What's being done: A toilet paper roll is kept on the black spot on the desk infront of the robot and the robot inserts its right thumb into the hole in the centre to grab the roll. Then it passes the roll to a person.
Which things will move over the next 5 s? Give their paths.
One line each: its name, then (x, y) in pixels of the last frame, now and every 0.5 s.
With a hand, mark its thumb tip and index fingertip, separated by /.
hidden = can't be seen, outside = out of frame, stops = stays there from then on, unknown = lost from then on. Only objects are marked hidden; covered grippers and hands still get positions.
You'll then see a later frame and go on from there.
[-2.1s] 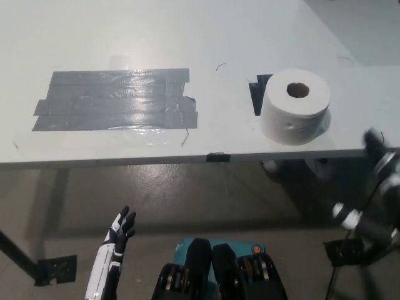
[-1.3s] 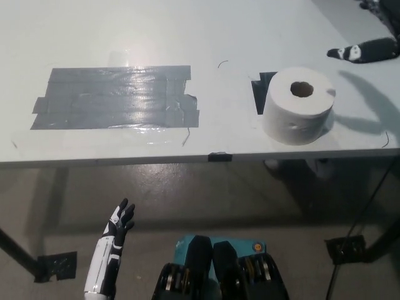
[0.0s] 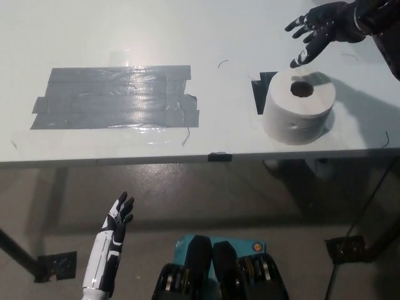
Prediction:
white toilet paper roll: (298, 106) (298, 106) (298, 106) (298, 106) (298, 106) (298, 106) (298, 106) (298, 106) (299, 107) (294, 109) (286, 103)
left robot hand: (120, 223)/(126, 192) (120, 221)/(126, 190) (121, 217)/(126, 185) (122, 216)/(127, 184) (122, 215)/(127, 183) (123, 212)/(127, 181) (123, 209)/(127, 178) (123, 207)/(127, 174) (123, 204)/(127, 171) (125, 201)/(130, 167) (126, 197)/(131, 163)
right robot hand: (291, 66)/(285, 30) (303, 74)/(297, 37) (310, 93)/(301, 52) (313, 96)/(301, 53) (310, 92)/(300, 47) (309, 86)/(297, 42) (308, 81)/(291, 44) (304, 97)/(292, 61) (301, 98)/(303, 63) (292, 99)/(296, 70) (283, 92)/(289, 65)

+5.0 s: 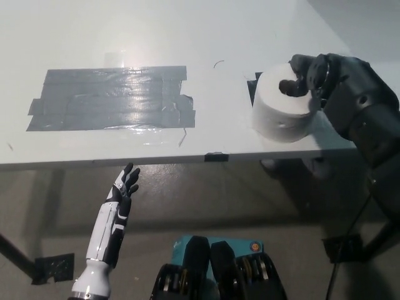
white toilet paper roll: (286, 103) (296, 89) (304, 75) (308, 24) (287, 0) (258, 1) (239, 10) (234, 20) (230, 29) (217, 6) hidden
left robot hand: (126, 197)/(131, 163) (126, 194)/(131, 160) (127, 195)/(132, 161) (129, 195)/(134, 161) (131, 195)/(135, 163) (132, 195)/(137, 163) (135, 195)/(140, 163) (139, 195)/(143, 162) (142, 195)/(146, 161) stops
right robot hand: (283, 92)/(289, 65) (307, 82)/(319, 61) (320, 82)/(330, 69) (316, 42)/(326, 30) (296, 5)/(306, 0) (271, 0)/(281, 0) (253, 0)/(261, 0) (245, 2)/(252, 0) (239, 7)/(248, 0) outside outside
human hand: outside outside outside (195, 38)/(217, 74) (194, 60)/(223, 99) (192, 39)/(221, 87) (189, 17)/(216, 72) (189, 17)/(215, 69) (191, 27)/(212, 72) (187, 6)/(201, 39) outside

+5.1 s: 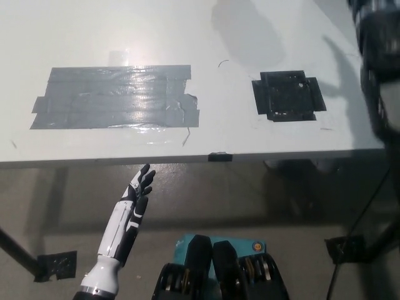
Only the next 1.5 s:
left robot hand: (144, 197)/(149, 164) (146, 199)/(150, 171) (145, 208)/(149, 180) (141, 221)/(146, 193)
right robot hand: outside (299, 156)/(336, 99) (284, 239)/(326, 181) (278, 262)/(311, 199)

